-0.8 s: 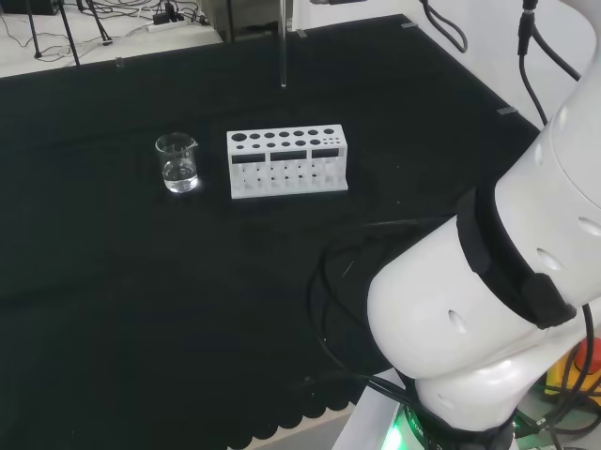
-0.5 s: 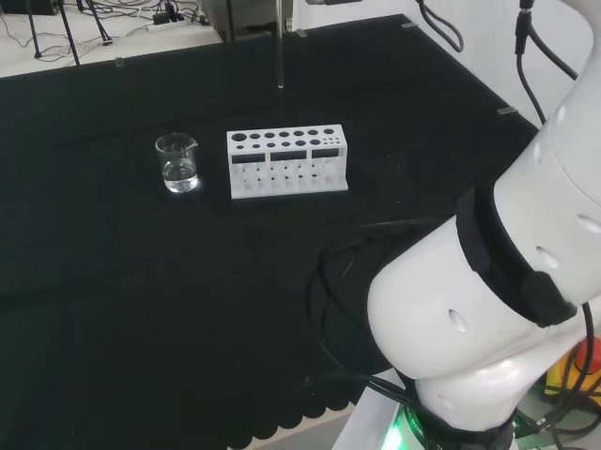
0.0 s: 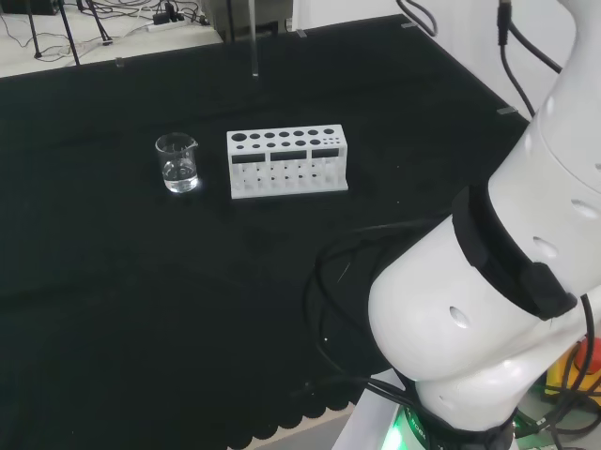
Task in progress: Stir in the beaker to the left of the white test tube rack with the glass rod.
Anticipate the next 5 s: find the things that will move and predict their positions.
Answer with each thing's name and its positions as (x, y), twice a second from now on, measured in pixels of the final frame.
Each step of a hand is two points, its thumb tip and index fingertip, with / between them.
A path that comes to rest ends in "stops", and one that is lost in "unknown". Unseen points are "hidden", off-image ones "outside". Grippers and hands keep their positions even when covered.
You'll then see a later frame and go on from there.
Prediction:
glass rod: (252, 7) (208, 17) (183, 27) (169, 50) (165, 65) (165, 79) (167, 97) (169, 116) (164, 119) (170, 112) (177, 112)
robot hand: outside outside outside (164, 8)/(157, 15) (161, 17)/(155, 25) (161, 32)/(155, 40) (162, 50)/(156, 59) (165, 69)/(157, 79) (158, 72)/(151, 82) (164, 65)/(158, 75) (172, 64)/(165, 74)

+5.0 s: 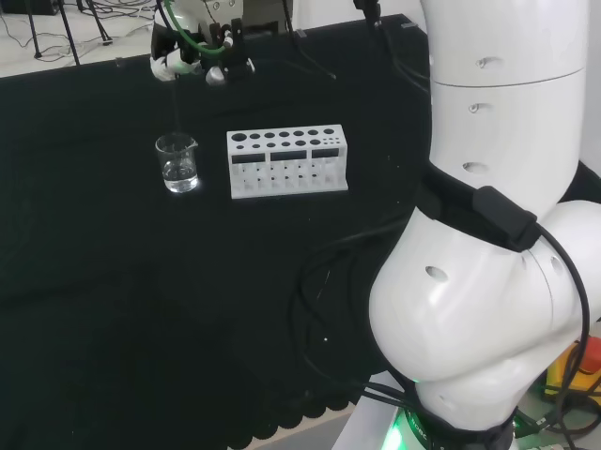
glass rod: (177, 112) (168, 118) (168, 104) (182, 109) (168, 118) (167, 112) (170, 114) (170, 118) (164, 115) (169, 116) (164, 114)
robot hand: (172, 64)/(165, 74) (162, 71)/(156, 81) (163, 56)/(156, 67) (178, 62)/(171, 72) (164, 70)/(157, 80) (163, 64)/(156, 74) (166, 67)/(160, 77) (166, 71)/(160, 82) (159, 67)/(152, 78) (165, 67)/(158, 78) (160, 65)/(153, 76)

